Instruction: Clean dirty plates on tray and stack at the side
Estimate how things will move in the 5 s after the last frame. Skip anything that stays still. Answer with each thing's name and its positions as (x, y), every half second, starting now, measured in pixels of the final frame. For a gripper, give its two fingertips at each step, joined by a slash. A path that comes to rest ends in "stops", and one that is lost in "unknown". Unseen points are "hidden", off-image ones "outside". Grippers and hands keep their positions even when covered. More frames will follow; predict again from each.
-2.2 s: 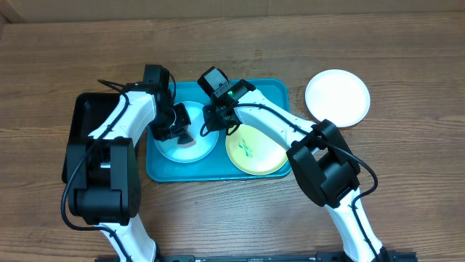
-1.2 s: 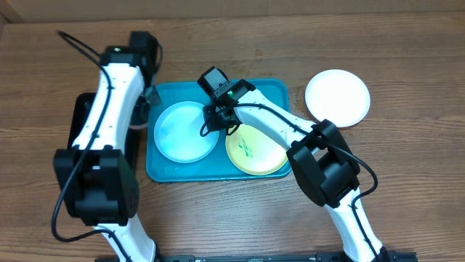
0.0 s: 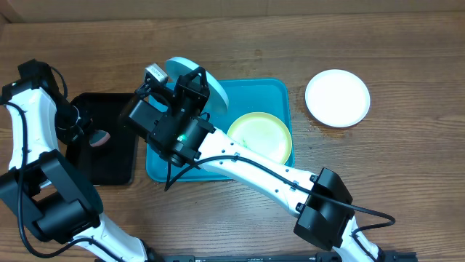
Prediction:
light blue plate: (198, 86) (209, 64) (309, 73) (337, 93) (338, 96) stops
yellow plate: (259, 143) (259, 143) (259, 143) (259, 143) (259, 143) (259, 143) (259, 143) (256, 143) (238, 136) (219, 135) (213, 138)
pink and green sponge: (95, 132) (96, 131) (99, 129) (99, 129) (99, 129) (99, 129) (99, 129) (100, 128) (99, 126) (103, 133) (107, 142)
robot's left gripper: (90, 131)/(90, 131) (91, 131)/(91, 130) (94, 128)/(94, 127) (94, 127)/(94, 127) (94, 127)/(94, 127) (94, 128)/(94, 127) (94, 127)/(94, 127) (95, 127)/(95, 127) (95, 126)/(95, 126) (96, 131)/(97, 130) (100, 142)/(106, 136)
robot's right gripper: (206, 75)/(206, 75) (242, 67)/(242, 67) (348, 77)/(349, 77) (367, 97)/(375, 99) (319, 99)/(329, 100) (274, 113)/(282, 107) (278, 128)/(287, 121) (279, 129)/(282, 127) (269, 126)/(269, 126) (246, 131)/(246, 131) (246, 131)/(246, 131)

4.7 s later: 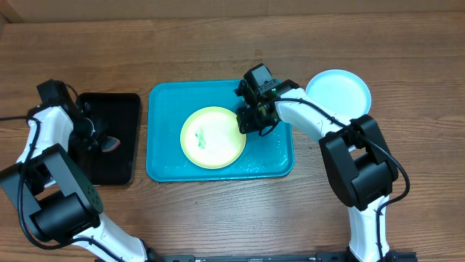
yellow plate: (213, 138) (213, 138) (210, 134) (202, 133) stops
pink and green sponge: (106, 139) (108, 144) (108, 122) (155, 112) (187, 125) (201, 134) (185, 136) (201, 126) (200, 131) (200, 136) (199, 138)
robot's left gripper: (100, 137)/(102, 136) (104, 144)/(104, 143) (101, 116)/(101, 116) (161, 106)/(161, 106) (200, 125)/(200, 125) (196, 132)/(196, 132) (178, 128)/(178, 128) (206, 123)/(207, 123) (197, 139)/(202, 138) (194, 131)/(201, 129) (196, 136)/(199, 135)
robot's right gripper: (246, 131)/(246, 131) (246, 131)/(246, 131) (243, 125)/(243, 125) (236, 126)/(236, 126) stops

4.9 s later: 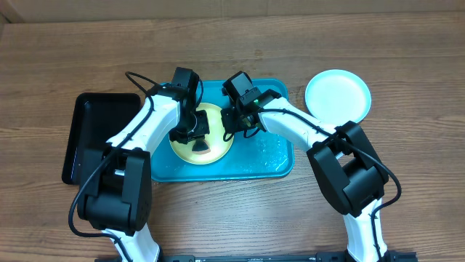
yellow plate: (201, 133) (201, 133) (201, 133) (201, 133) (201, 133) (201, 133) (201, 133) (201, 133) (203, 132) (216, 116) (232, 92)
pink and green sponge: (200, 140) (196, 129) (191, 118) (187, 128) (190, 130) (187, 121) (143, 122) (114, 131) (111, 138) stops
robot's left gripper: (195, 137)/(200, 135) (181, 137)/(181, 137) (185, 111)/(185, 111) (202, 129)/(203, 129) (176, 120)/(177, 119) (198, 120)/(198, 120) (126, 105)/(126, 105) (106, 129)/(106, 128) (94, 130)/(104, 123) (83, 118)/(113, 96) (84, 118)/(114, 95)
robot's right gripper: (236, 127)/(236, 127) (236, 127)/(236, 127) (236, 127)/(236, 127) (236, 127)/(236, 127) (236, 127)/(236, 127) (236, 127)/(236, 127) (236, 127)/(236, 127) (236, 127)/(236, 127) (237, 128)/(237, 128) (242, 92)/(242, 91) (239, 75)/(239, 74)

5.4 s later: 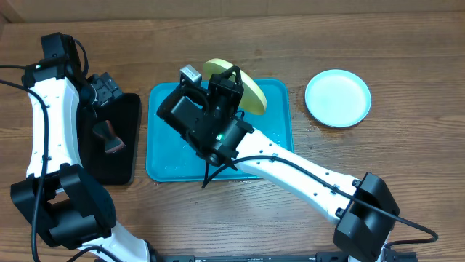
yellow plate: (235, 87) (276, 87) (317, 88) (340, 92) (338, 98) stops
robot's right gripper: (240, 73)/(240, 73) (328, 71)/(328, 71) (370, 91)/(370, 91) (376, 91)/(382, 92) (348, 105)/(377, 111) (341, 117)/(374, 109) (333, 146)/(366, 135) (307, 140)/(336, 122) (302, 155)/(331, 140) (316, 157)/(348, 147) (339, 146)/(375, 146)

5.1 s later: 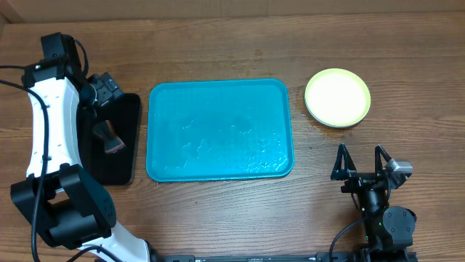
robot's left gripper: (84, 118)/(115, 95) (84, 118)/(115, 95) (84, 118)/(115, 95) (89, 130)/(120, 107) (110, 142)/(145, 128) (128, 160)/(162, 154) (126, 158)/(162, 154) (121, 157)/(159, 154) stops

